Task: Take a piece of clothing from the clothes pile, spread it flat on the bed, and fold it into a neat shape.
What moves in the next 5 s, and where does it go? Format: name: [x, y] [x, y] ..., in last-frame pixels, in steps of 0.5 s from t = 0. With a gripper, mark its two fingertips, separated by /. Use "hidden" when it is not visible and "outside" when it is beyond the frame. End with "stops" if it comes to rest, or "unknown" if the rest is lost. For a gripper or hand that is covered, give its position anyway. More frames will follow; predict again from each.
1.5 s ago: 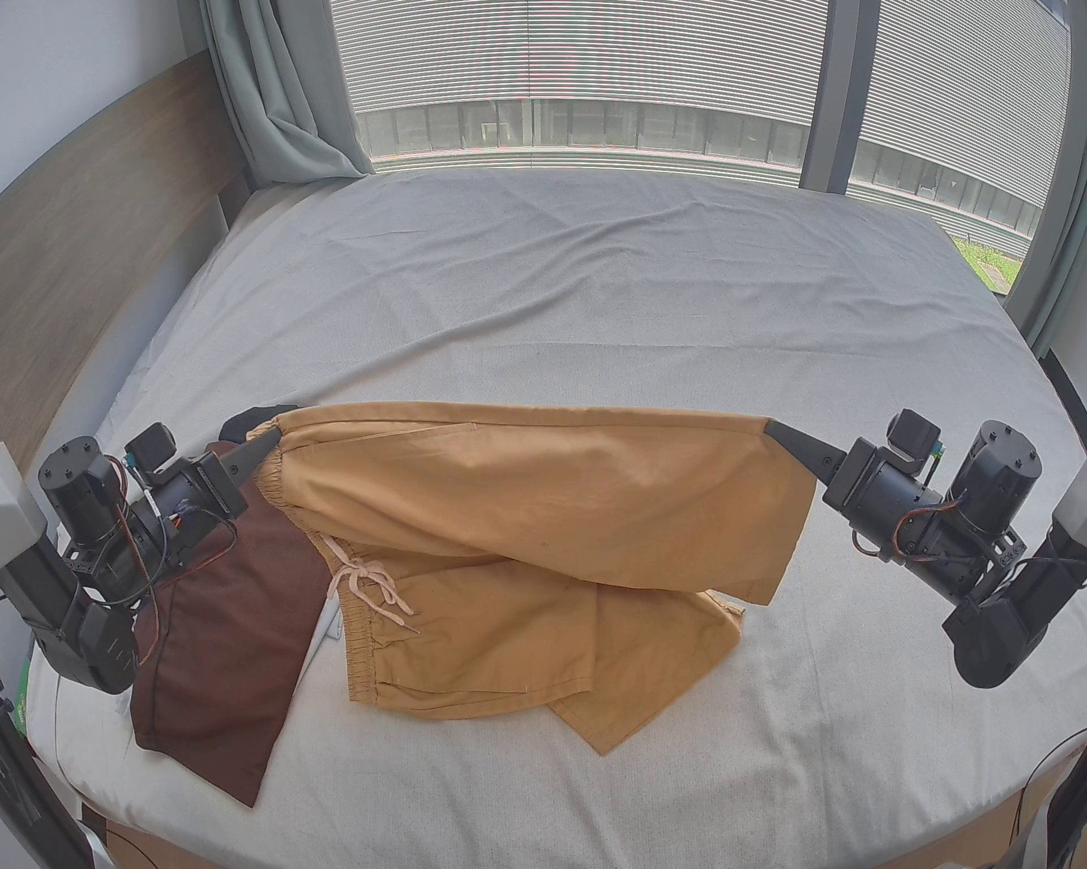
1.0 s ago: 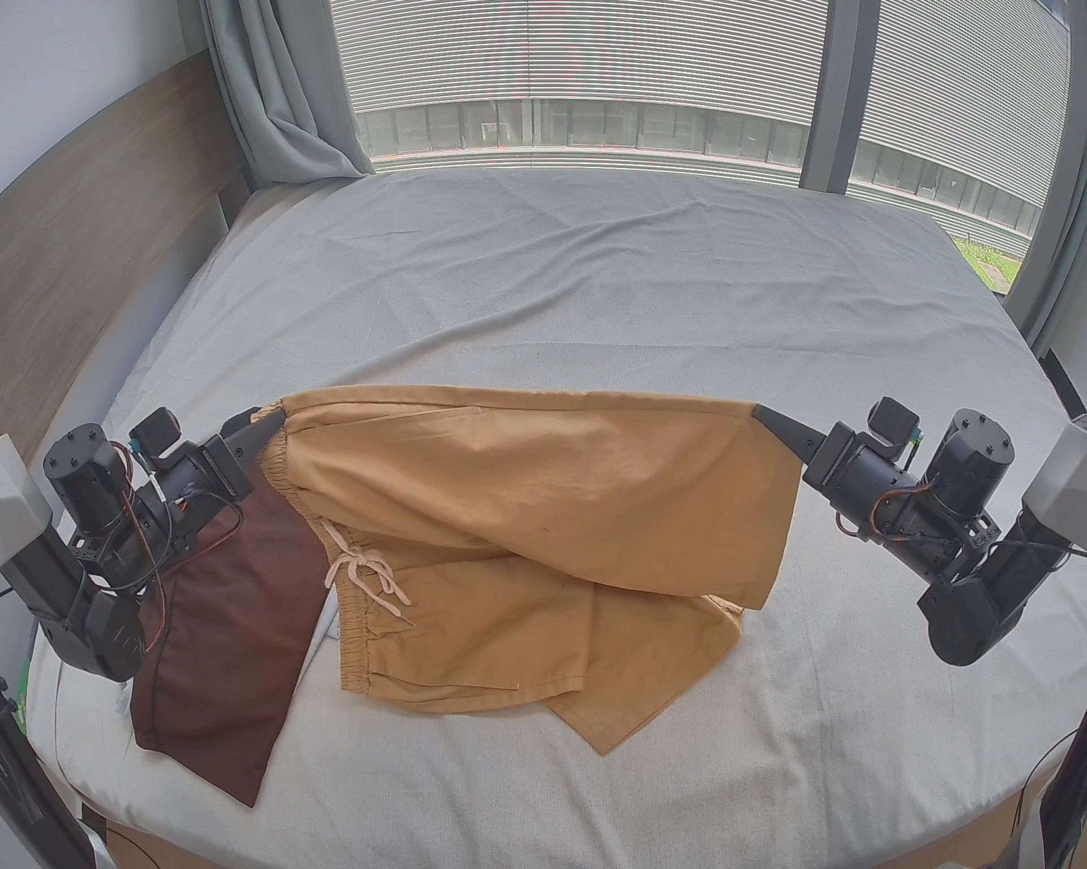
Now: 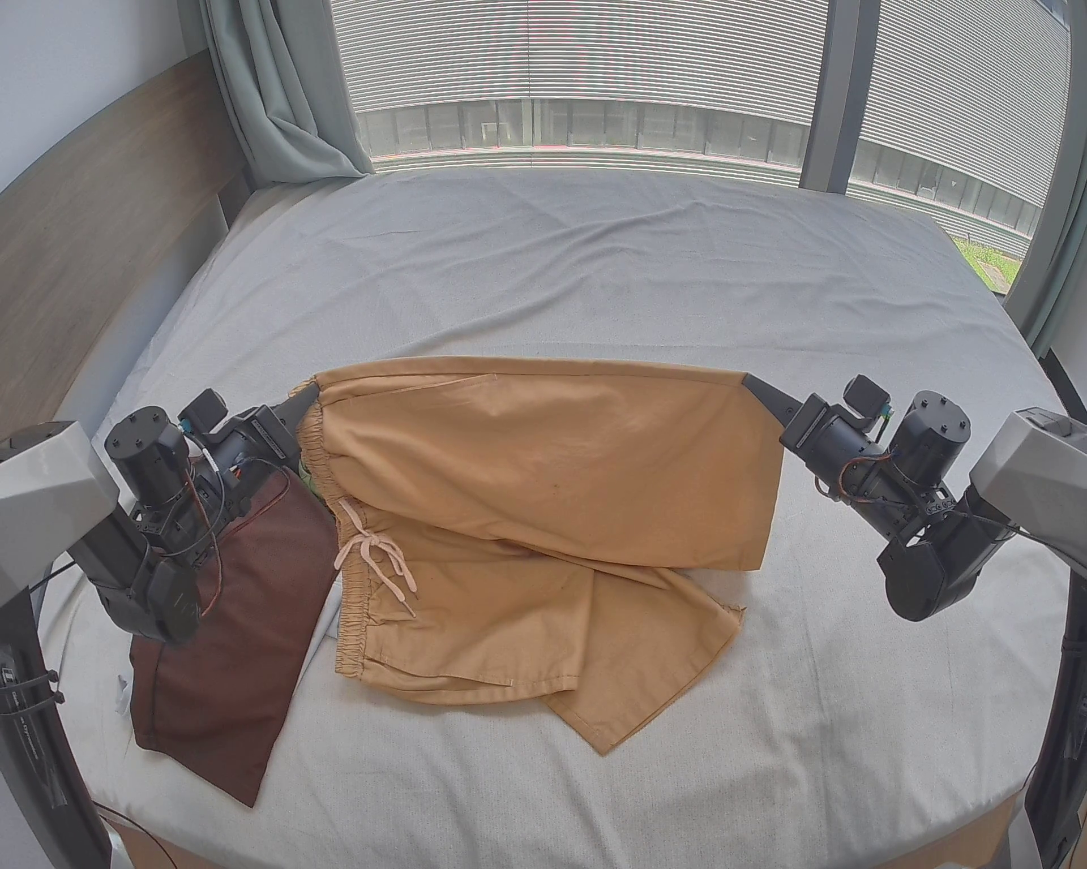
tan drawstring shorts: [530, 526] [531, 524] [531, 521] [532, 527] [533, 546] stops
robot's left gripper: [313, 393]/[315, 391] [319, 376]/[322, 374] [331, 380]/[333, 378] [339, 384]/[341, 382] [330, 405]/[361, 371] [332, 427]/[364, 390] [314, 457]/[353, 428] [278, 482]/[315, 475] [279, 522]/[322, 541] [283, 532]/[327, 551] [283, 532]/[327, 551]
robot's right gripper: [749, 377]/[750, 378] [736, 357]/[737, 358] [726, 357]/[727, 358] [726, 366]/[728, 367] [704, 355]/[736, 370] [694, 411]/[730, 423] [704, 451]/[742, 464] [718, 485]/[759, 493] [714, 534]/[756, 541] [711, 568]/[755, 575] [710, 592]/[754, 599]

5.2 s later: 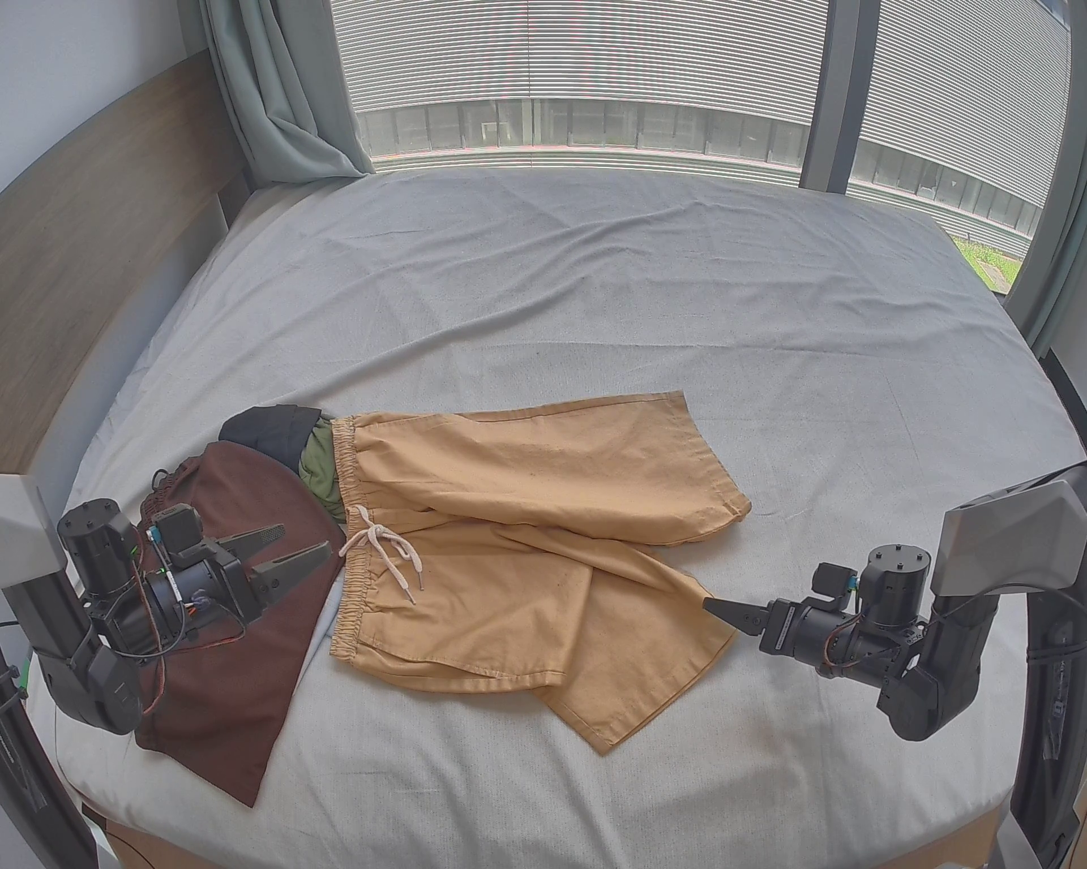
robot's right gripper: [707, 598]/[751, 606] [701, 594]/[742, 611] [718, 595]/[726, 599] [729, 559]/[731, 560] [748, 531]/[750, 532] [742, 526]/[744, 528] [727, 525]/[760, 539] [708, 615]/[750, 618] [690, 670]/[734, 665] [665, 705]/[710, 697] [677, 706]/[683, 705]

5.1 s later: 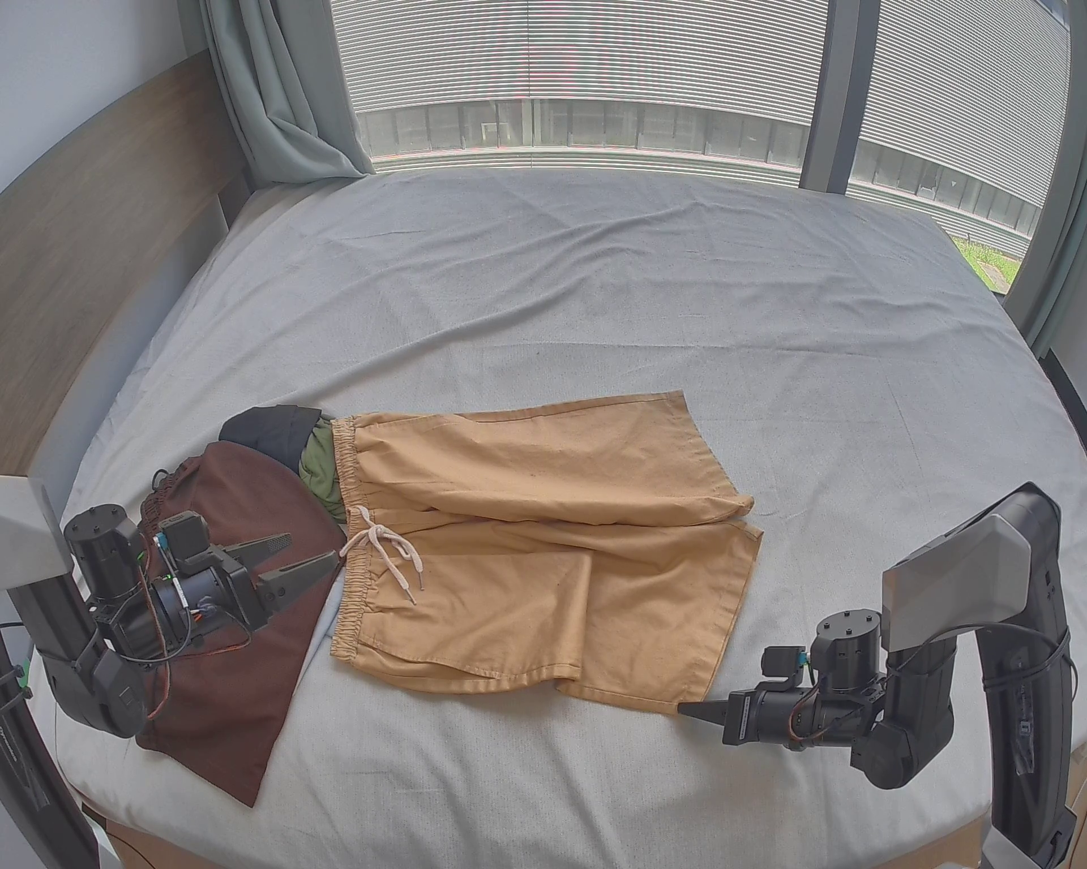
tan drawstring shorts: [540, 548] [545, 553] [547, 555] [547, 555] [547, 555] [547, 555] [547, 555] [547, 556] [547, 564] [549, 584] [549, 589]
robot's left gripper: [290, 540]/[333, 559] [288, 539]/[331, 557] [291, 555]/[334, 571] [297, 586]/[338, 599] [310, 613]/[351, 623] [322, 633]/[362, 640] [332, 645]/[375, 649] [353, 645]/[366, 645] [348, 656]/[352, 656] [336, 689]/[339, 690] [332, 699]/[335, 700]
robot's right gripper: [681, 704]/[683, 704] [718, 712]/[720, 712] [745, 695]/[748, 695] [743, 694]/[745, 694] [742, 694]/[744, 693] [741, 694]/[744, 693] [741, 692]/[744, 692] [741, 694]/[744, 693] [750, 709]/[752, 708] [757, 734]/[760, 733] [760, 743]/[762, 742]

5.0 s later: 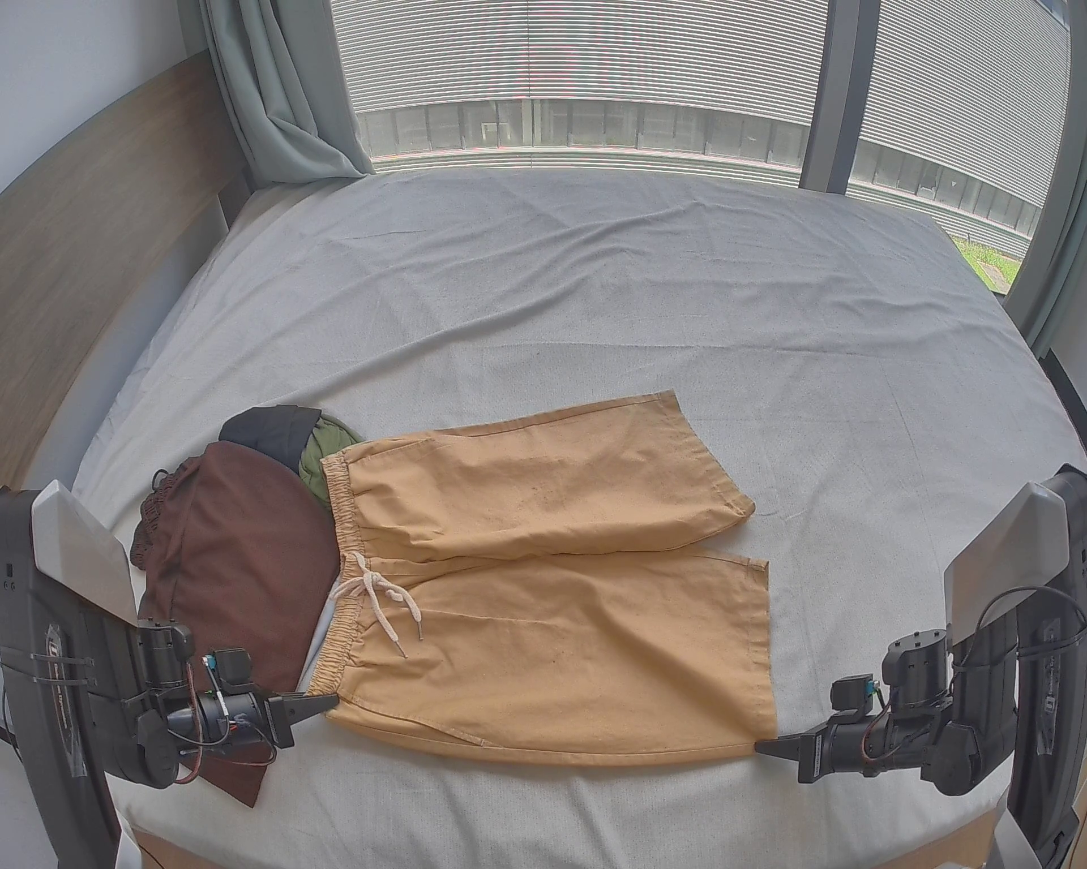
tan drawstring shorts: [549, 589] [549, 591] [549, 591] [549, 591] [548, 591] [547, 594] [546, 597] [545, 596] [543, 580] [542, 565] [544, 545]
robot's left gripper: [332, 699]/[335, 700] [316, 689]/[357, 705] [324, 696]/[354, 708] [338, 704]/[341, 705] [338, 703]/[341, 704] [335, 715]/[337, 717] [330, 731]/[333, 732] [328, 694]/[330, 695] [329, 655]/[332, 656] [330, 626]/[333, 626] [324, 600]/[326, 599]
robot's right gripper: [760, 743]/[762, 742] [735, 750]/[782, 729] [734, 747]/[781, 726] [731, 748]/[778, 726] [753, 740]/[756, 739] [758, 752]/[760, 751] [758, 761]/[761, 759] [757, 715]/[759, 714] [759, 650]/[761, 649] [764, 627]/[766, 626] [765, 586]/[767, 586]

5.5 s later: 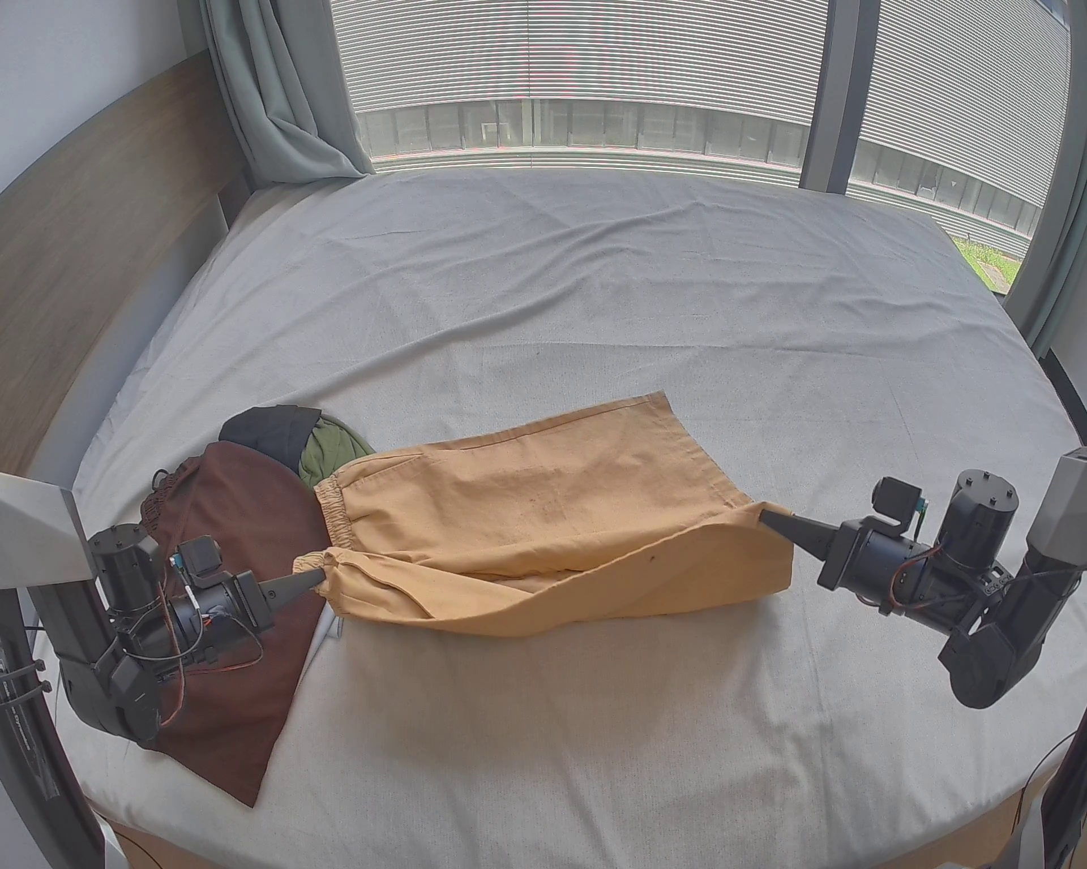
tan drawstring shorts: [547, 524] [546, 515] [544, 505] [545, 496] [549, 489] [551, 484] [545, 485] [528, 494] stops
robot's left gripper: [319, 576]/[321, 575] [315, 558]/[318, 556] [311, 537]/[313, 536] [306, 518]/[309, 516] [312, 506]/[314, 504] [322, 499]/[324, 496] [324, 497]/[326, 495] [303, 500]/[334, 470] [296, 489]/[328, 455] [287, 460]/[316, 422] [299, 453]/[329, 416]
robot's right gripper: [764, 510]/[766, 510] [756, 443]/[757, 443] [744, 403]/[745, 404] [729, 377]/[730, 378] [715, 361]/[717, 362] [704, 366]/[705, 367] [692, 371]/[693, 372] [676, 365]/[705, 379] [670, 372]/[703, 388] [671, 400]/[706, 415] [666, 433]/[704, 446]

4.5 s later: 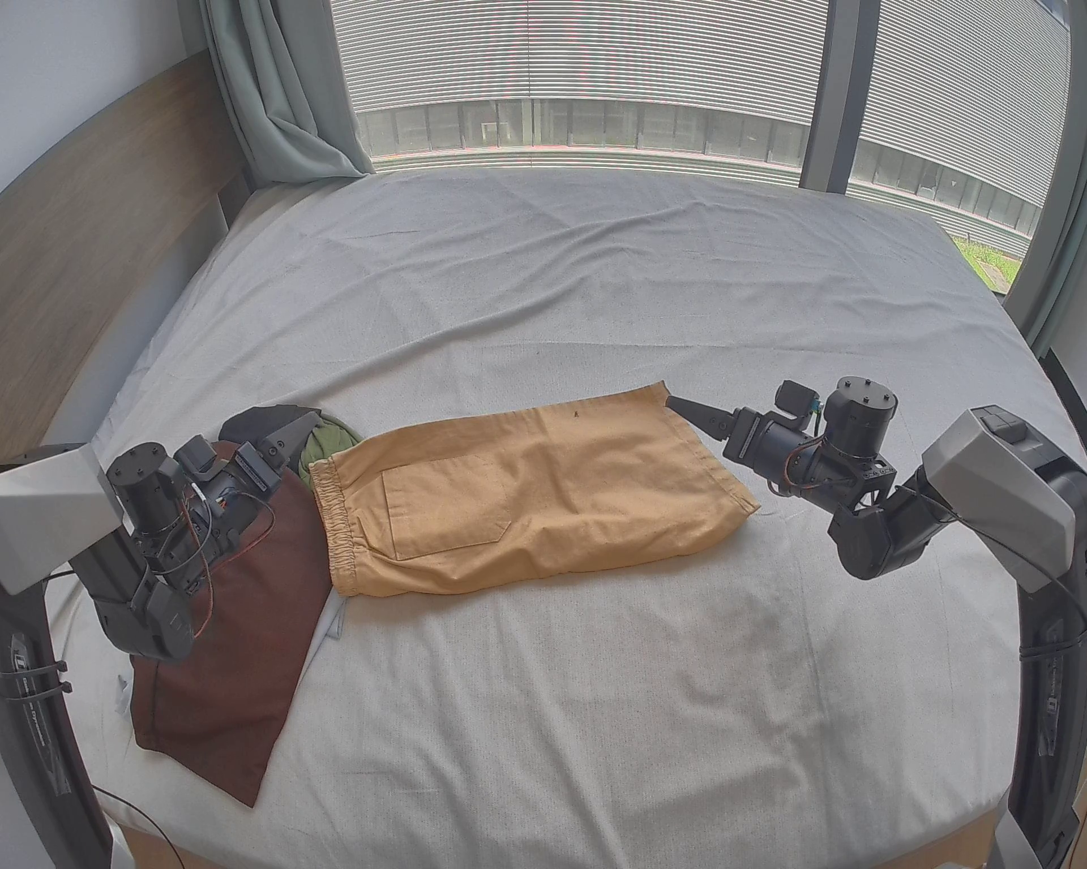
tan drawstring shorts: [528, 494] [528, 494] [528, 494] [528, 494] [528, 494] [528, 494] [528, 494] [528, 494] [532, 497] [542, 513] [560, 546]
robot's left gripper: [287, 460]/[316, 422] [299, 453]/[329, 416] [310, 459]/[346, 428] stops
robot's right gripper: [671, 400]/[706, 415] [666, 433]/[704, 446] [667, 496]/[709, 505] [661, 542]/[704, 548] [654, 548]/[696, 555] [634, 533]/[678, 542] [584, 518]/[629, 531] [574, 521]/[613, 533] [594, 542]/[597, 543] [606, 563]/[610, 564] [626, 594]/[630, 595]

